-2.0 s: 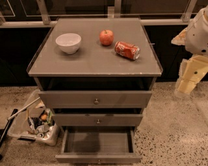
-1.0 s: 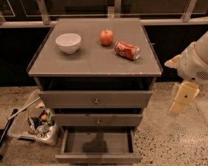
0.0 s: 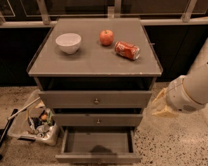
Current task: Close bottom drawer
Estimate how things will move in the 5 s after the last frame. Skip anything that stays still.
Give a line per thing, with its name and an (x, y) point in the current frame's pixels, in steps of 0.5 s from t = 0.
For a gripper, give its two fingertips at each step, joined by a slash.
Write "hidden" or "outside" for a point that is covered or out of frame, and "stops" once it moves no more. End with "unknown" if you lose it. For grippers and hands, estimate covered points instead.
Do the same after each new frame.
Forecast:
robot gripper with yellow fingers: (151, 105)/(151, 113) (148, 108)/(148, 115) (137, 121)/(137, 124) (129, 128)/(129, 132) (128, 129)/(128, 132) (129, 128)/(129, 131) (131, 130)/(131, 133) (134, 131)/(134, 134) (134, 131)/(134, 134) (134, 132)/(134, 135) (132, 135)/(133, 138)

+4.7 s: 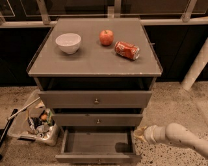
robot gripper with yellow fingers: (134, 132)/(134, 135) (131, 136)/(132, 139) (130, 140)/(130, 143) (128, 143)/(129, 146) (125, 150)/(125, 152) (121, 157)/(121, 160) (118, 161)/(118, 164) (115, 163)/(116, 165) (115, 163)/(116, 165) (116, 160)/(117, 163) (117, 159)/(117, 162)

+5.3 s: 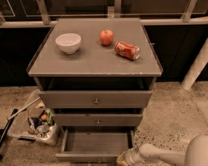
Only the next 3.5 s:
gray wooden drawer with brass knob: (99, 144) (99, 142) (99, 137) stops
robot gripper with yellow fingers: (117, 159)/(117, 162) (118, 155)/(118, 165) (121, 148)/(120, 165) (117, 148)/(117, 165) (110, 149)/(109, 161) (109, 149)/(109, 156) (109, 148)/(110, 150) (109, 148)/(110, 150)

